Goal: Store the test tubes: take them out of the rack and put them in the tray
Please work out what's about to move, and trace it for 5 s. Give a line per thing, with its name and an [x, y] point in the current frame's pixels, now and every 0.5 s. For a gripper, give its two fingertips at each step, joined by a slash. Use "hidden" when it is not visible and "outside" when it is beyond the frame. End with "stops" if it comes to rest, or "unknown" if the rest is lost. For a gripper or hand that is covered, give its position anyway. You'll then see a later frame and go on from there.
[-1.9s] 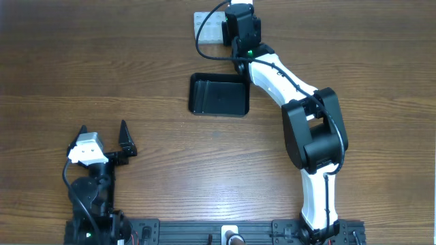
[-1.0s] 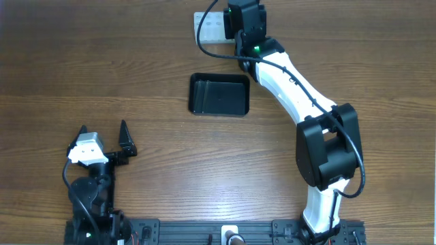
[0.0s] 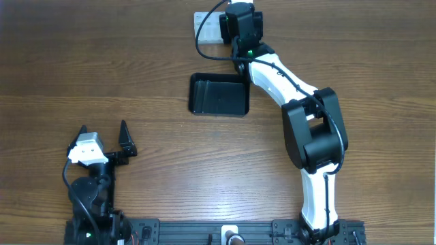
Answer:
clear test tube: hidden hidden hidden hidden hidden hidden hidden [238, 86] [235, 95] [232, 97] [227, 98]
robot's right gripper: [230, 15]/[252, 13] [232, 12]/[251, 10] [238, 14]/[244, 14] [239, 13]/[243, 12] [240, 9]/[243, 9] outside [237, 14]/[239, 14] [238, 59]/[240, 59] [235, 72]/[237, 72] [232, 76]/[234, 76] [228, 78]/[230, 78]

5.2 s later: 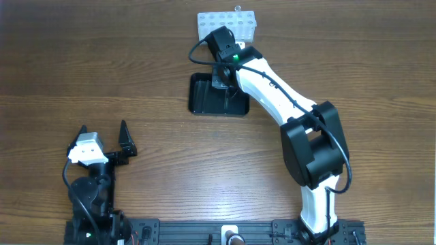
robot's right gripper: [228, 80]/[230, 80] [229, 83]/[230, 83] [220, 76]/[235, 77] [215, 33]/[237, 35] [227, 6]/[257, 8] [221, 9]/[251, 7] [223, 12]/[249, 9] [234, 10]/[243, 9] [236, 10]/[243, 9] [235, 7]/[244, 6] [239, 6]/[248, 5]

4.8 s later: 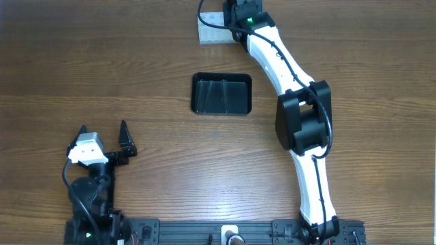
clear test tube: hidden hidden hidden hidden hidden [245, 42] [239, 69] [236, 86] [235, 91] [236, 94] [237, 96]
robot's right gripper: [237, 6]/[248, 5] [241, 7]/[246, 7] [242, 7]/[245, 6] [241, 7]/[244, 7] outside [242, 19]/[245, 19] [238, 56]/[241, 56] [234, 68]/[237, 68] [233, 76]/[237, 76] [235, 79]/[238, 79] [233, 80]/[239, 80]

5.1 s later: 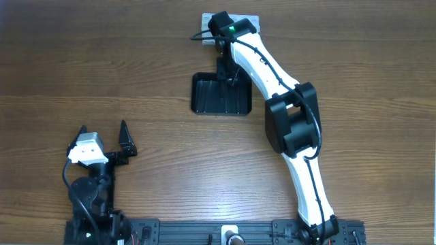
robot's right gripper: [231, 81]/[241, 81] [223, 80]/[245, 79] [245, 58]/[282, 54] [299, 98]/[346, 96] [280, 63]/[325, 49] [277, 95]/[317, 83] [290, 126]/[325, 118] [309, 125]/[348, 124] [307, 126]/[346, 123] [302, 124]/[339, 125] [300, 124]/[337, 125]

